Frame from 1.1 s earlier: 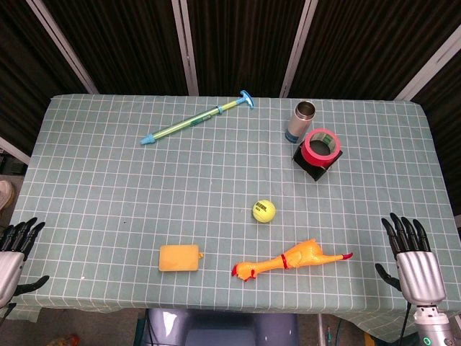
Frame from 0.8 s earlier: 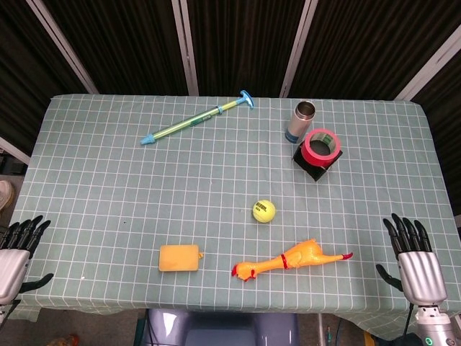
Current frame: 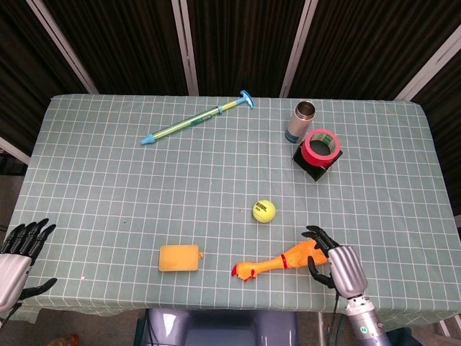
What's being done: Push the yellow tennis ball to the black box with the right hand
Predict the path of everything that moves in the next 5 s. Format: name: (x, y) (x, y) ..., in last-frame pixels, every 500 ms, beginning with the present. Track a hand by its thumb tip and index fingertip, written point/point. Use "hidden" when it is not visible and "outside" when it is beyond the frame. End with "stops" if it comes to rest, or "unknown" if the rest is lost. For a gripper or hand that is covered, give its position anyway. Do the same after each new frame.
yellow tennis ball: (264, 211) (264, 211) (264, 211) (264, 211) (264, 211) (264, 211) (264, 208) (269, 201) (274, 191) (283, 183) (293, 177)
orange rubber chicken: (291, 259) (291, 259) (291, 259) (291, 259) (291, 259) (291, 259) (291, 258) (291, 257) (291, 255) (290, 252) (290, 250)
left robot hand: (56, 280)/(55, 226) (51, 280)/(48, 226) (51, 279)/(48, 224) (50, 277)/(47, 222) (53, 276)/(50, 222) (55, 275)/(53, 221) (53, 274)/(51, 220) (54, 273)/(51, 220) (53, 271)/(51, 218) stops
right robot hand: (310, 257)/(304, 234) (280, 254)/(282, 252) (260, 255)/(260, 254) (255, 249)/(253, 247) (258, 244)/(257, 243) (259, 239)/(261, 243) (257, 231)/(257, 237) (261, 225)/(260, 228) (265, 217)/(263, 218) (270, 210)/(269, 210) (278, 202)/(278, 203)

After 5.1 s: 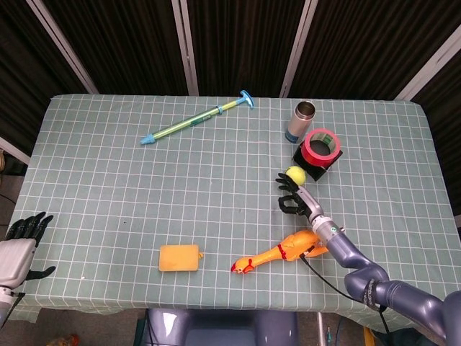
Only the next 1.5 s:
yellow tennis ball: (295, 176) (305, 172) (309, 164) hidden
right robot hand: (280, 200)/(280, 202) (291, 194)/(290, 196) (299, 187)/(300, 178) (303, 182)/(303, 166)

